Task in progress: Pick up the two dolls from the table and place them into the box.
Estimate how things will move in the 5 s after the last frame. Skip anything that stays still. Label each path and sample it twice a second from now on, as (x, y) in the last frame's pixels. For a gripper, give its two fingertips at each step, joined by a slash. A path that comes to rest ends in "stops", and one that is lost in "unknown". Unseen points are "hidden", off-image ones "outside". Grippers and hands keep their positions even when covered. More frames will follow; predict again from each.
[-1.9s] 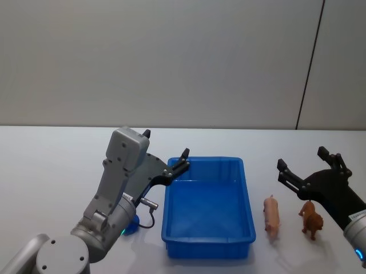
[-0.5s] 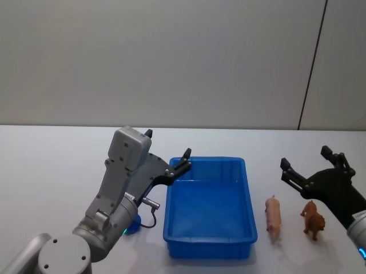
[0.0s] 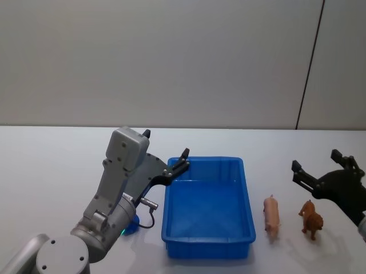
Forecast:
brown toy lion: (312, 220) (312, 220) (312, 220) (312, 220) (312, 220) (310, 206) (301, 184) (268, 177) (234, 212) (207, 225) (202, 227)
right gripper: (295, 162)/(334, 151) (313, 178)/(352, 169) (308, 201)/(344, 191) (302, 216)/(334, 207) (297, 223)/(323, 216) (299, 210)/(320, 204) (293, 190)/(311, 183) (261, 185)/(278, 175) (228, 200)/(247, 186) (219, 205)/(247, 184) (240, 205)/(272, 186)

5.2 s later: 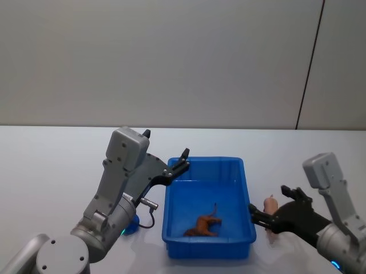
brown toy lion: (202, 227) (202, 227) (202, 227) (202, 227) (202, 227) (202, 227) (201, 227) (198, 226) (195, 226) stops
pink toy pig: (272, 217) (272, 217) (272, 217) (272, 214) (274, 202) (275, 190) (264, 191) (245, 202) (227, 212) (219, 216) (219, 216)
left gripper: (148, 131)/(188, 150) (148, 131)/(188, 150) (148, 131)/(188, 150) (148, 131)/(188, 150) (149, 131)/(188, 150) (150, 131)/(189, 150) (150, 131)/(189, 150) (149, 131)/(188, 150) (148, 131)/(188, 150) (144, 137)/(183, 155) (137, 147)/(176, 164)
right gripper: (250, 205)/(283, 187) (263, 216)/(295, 200) (260, 221)/(292, 207) (257, 220)/(285, 208) (262, 209)/(285, 198) (267, 197)/(285, 189) (258, 194)/(277, 184) (240, 197)/(264, 182) (221, 199)/(251, 179) (223, 201)/(255, 178) (237, 201)/(270, 179)

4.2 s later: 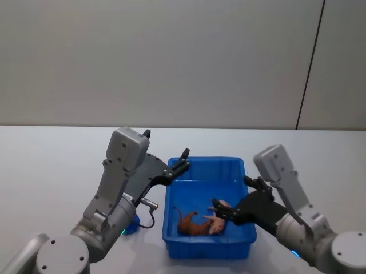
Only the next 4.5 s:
round blue toy: (129, 223) (129, 223) (129, 223) (129, 223) (129, 223) (129, 223) (129, 223) (125, 220) (127, 216) (140, 182)
left gripper: (148, 131)/(188, 150) (141, 141)/(180, 159) (135, 151)/(173, 168) (128, 160)/(165, 177) (121, 177)/(156, 193) (115, 194)/(147, 210) (108, 211)/(137, 226) (116, 214)/(134, 224) (119, 210)/(136, 220) (132, 178)/(147, 187)
right gripper: (214, 200)/(246, 178) (229, 201)/(261, 178) (243, 201)/(276, 179) (258, 201)/(290, 179) stops

